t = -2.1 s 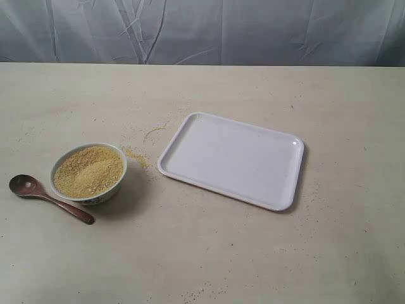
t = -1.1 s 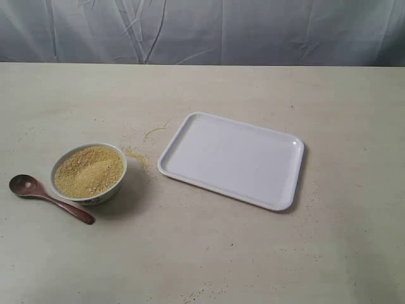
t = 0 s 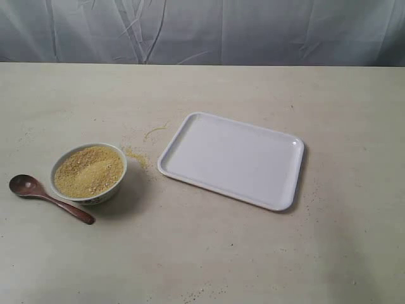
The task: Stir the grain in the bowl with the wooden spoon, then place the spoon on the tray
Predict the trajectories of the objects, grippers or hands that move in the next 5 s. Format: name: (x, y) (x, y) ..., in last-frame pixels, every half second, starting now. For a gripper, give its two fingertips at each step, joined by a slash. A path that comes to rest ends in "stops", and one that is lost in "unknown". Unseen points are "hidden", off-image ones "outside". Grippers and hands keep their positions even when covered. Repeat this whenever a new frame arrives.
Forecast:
white bowl of yellow grain: (89, 174) (89, 174) (89, 174) (89, 174) (89, 174) (89, 174) (89, 174) (97, 167) (105, 160) stops
robot's right gripper: outside (316, 114)/(316, 114) (180, 160)/(180, 160) (127, 200)/(127, 200) (93, 211)/(93, 211) (35, 202)/(35, 202) (24, 168)/(24, 168) (51, 193)/(51, 193) (67, 183)/(67, 183) (47, 215)/(62, 199) (53, 212)/(59, 205)

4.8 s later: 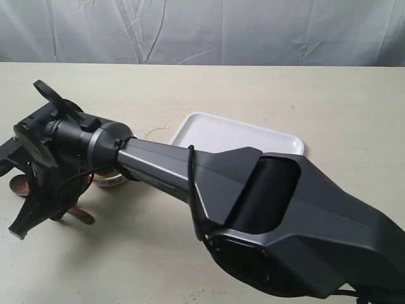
wooden spoon: (49, 198) (50, 200) (34, 162) (82, 135) (125, 141) (138, 151) (133, 149) (128, 146) (129, 140) (127, 143) (129, 149)
robot's right gripper: (51, 218)/(65, 202) (57, 210)/(63, 203) (40, 173)/(47, 166) (74, 139)/(80, 131) (159, 156)/(163, 150) (136, 151)/(140, 145) (135, 154)/(139, 147) (139, 151)/(141, 144) (141, 144)/(142, 136) (139, 147)/(139, 139) (139, 156)/(141, 140)

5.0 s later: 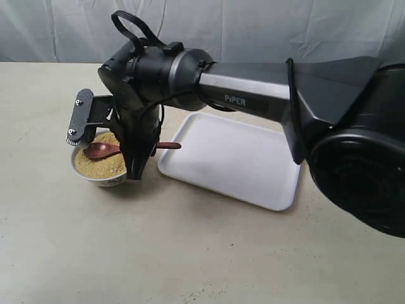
wooden spoon: (129, 149) (129, 149) (129, 149) (129, 149) (129, 149) (129, 149) (128, 148) (126, 141) (124, 114) (126, 114) (128, 128)
robot's right gripper: (139, 156)/(141, 140) (121, 117)/(128, 101) (61, 71)/(61, 71) (87, 81)/(87, 81) (136, 115)/(149, 128) (149, 138)/(165, 158) (158, 135)/(171, 155) (158, 120)/(161, 124) (142, 80)/(147, 83) (113, 81)/(119, 79) (118, 105)/(123, 103)

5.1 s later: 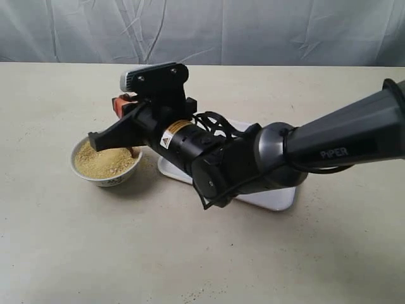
wooden spoon: (128, 132) (108, 123) (85, 134) (109, 132) (115, 120) (112, 120) (105, 131) (96, 124) (105, 119) (112, 126) (106, 132)
robot's right gripper: (115, 104)/(121, 103) (95, 92)/(101, 90) (75, 108)/(81, 105) (95, 78)/(101, 76) (93, 99)/(99, 97) (104, 101)/(109, 99) (89, 94)/(95, 92) (76, 116)/(82, 113) (89, 96)/(95, 94) (100, 108)/(106, 105) (91, 103)/(97, 100)

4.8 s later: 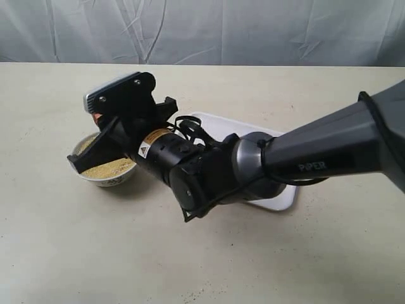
wooden spoon: (112, 139) (98, 120) (104, 134) (145, 111) (189, 99) (221, 117) (227, 143) (232, 150) (236, 158) (239, 162) (239, 162)
robot's right gripper: (97, 115)/(102, 112) (85, 92)/(91, 89) (91, 105)/(97, 103) (116, 49)/(122, 49) (230, 61)/(235, 63) (238, 72)/(240, 75) (245, 113)/(248, 117) (257, 130)/(278, 144) (287, 118)/(304, 123) (344, 113)/(344, 113) (400, 82)/(400, 82)

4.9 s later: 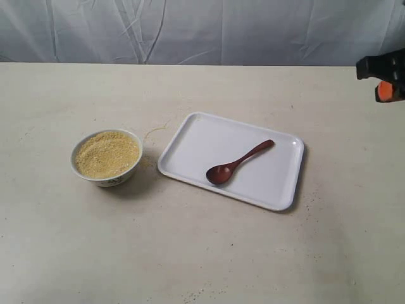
robot's right gripper: (380, 90)/(380, 90) outside outside outside outside outside outside outside outside outside outside

